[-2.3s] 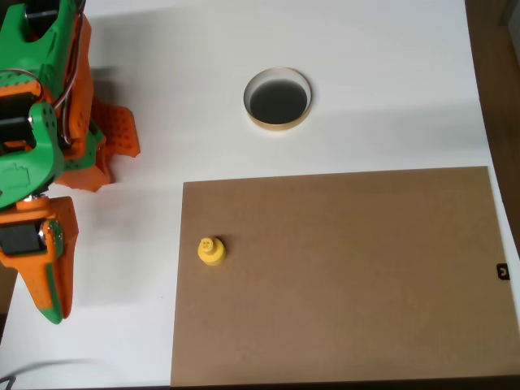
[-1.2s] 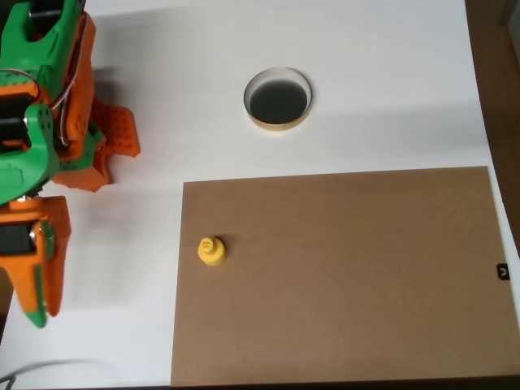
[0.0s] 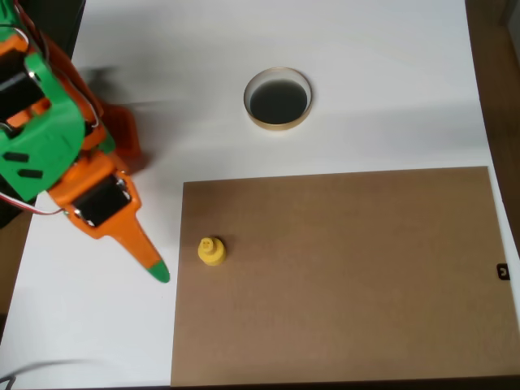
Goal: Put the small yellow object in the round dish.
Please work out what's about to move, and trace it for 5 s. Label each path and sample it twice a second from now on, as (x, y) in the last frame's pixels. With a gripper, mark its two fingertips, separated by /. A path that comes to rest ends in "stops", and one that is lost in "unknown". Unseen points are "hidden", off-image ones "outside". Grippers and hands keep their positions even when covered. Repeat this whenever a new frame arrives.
small yellow peg: (211, 251) (211, 251) (211, 251) (211, 251) (211, 251) (211, 251) (212, 252) (215, 255) (222, 245) (241, 179) (261, 113)
gripper: (147, 263)/(161, 280) (174, 243)/(198, 259) (193, 227)/(221, 240) (199, 234)/(227, 249) (204, 239)/(231, 254) (203, 247)/(226, 262) (203, 247)/(223, 260) (202, 244)/(214, 251) (215, 255)/(230, 261) (255, 180)/(271, 179) (266, 113)/(281, 108)

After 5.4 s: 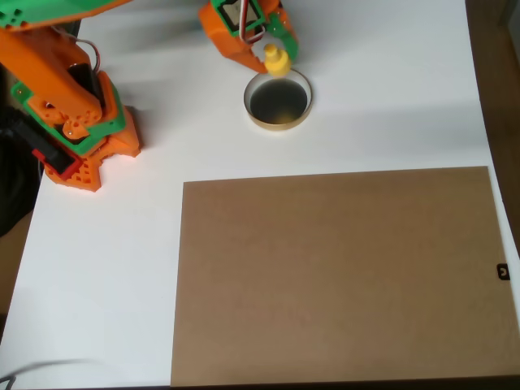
small yellow peg: (276, 60) (276, 73) (276, 86) stops
gripper: (270, 72)/(284, 64) (268, 96)/(282, 90) (263, 92)/(279, 85) (256, 102)/(274, 94) (265, 131)/(287, 122) (228, 250)/(251, 252) (193, 294)/(208, 305) (147, 287)/(153, 298) (128, 290)/(127, 296) (127, 292)/(126, 296) (121, 294)/(121, 294)

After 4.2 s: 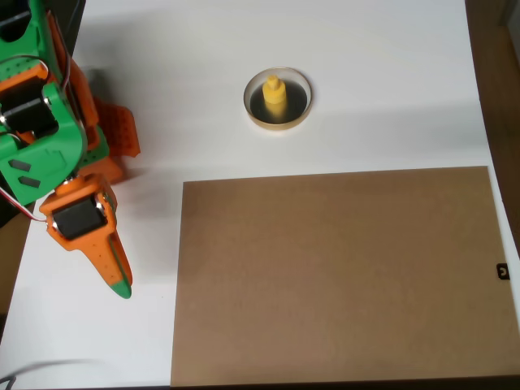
gripper: (130, 289)/(129, 294) (125, 293)/(125, 293) (120, 294)/(120, 294) stops

